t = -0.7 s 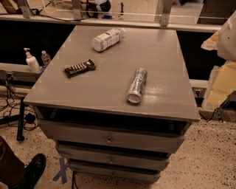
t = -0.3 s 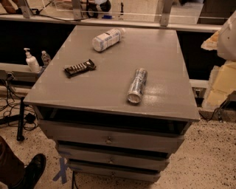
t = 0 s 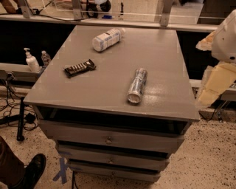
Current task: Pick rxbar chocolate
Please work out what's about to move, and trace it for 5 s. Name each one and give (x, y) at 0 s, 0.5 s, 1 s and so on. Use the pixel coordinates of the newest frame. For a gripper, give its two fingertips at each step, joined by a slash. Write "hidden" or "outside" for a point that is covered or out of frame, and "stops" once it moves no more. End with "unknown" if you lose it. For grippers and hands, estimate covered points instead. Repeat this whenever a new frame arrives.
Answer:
robot gripper with yellow fingers: (199, 107)/(197, 47) (163, 103)/(168, 47) (139, 97)/(149, 44) (124, 93)/(140, 41) (119, 92)/(136, 42) (98, 91)/(117, 45) (80, 89)/(102, 49) (74, 84)/(96, 49) (72, 81)/(93, 50) (72, 78)/(91, 52) (75, 72)/(86, 57)

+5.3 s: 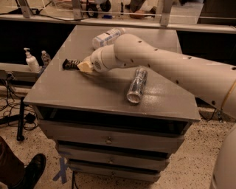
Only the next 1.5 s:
black chocolate RXBAR: (78, 65) (80, 65) (84, 64) (84, 54)
robot gripper with yellow fingers: (78, 67)/(81, 62) (80, 66)/(83, 61) (83, 63)/(86, 59) (83, 52)/(86, 49)

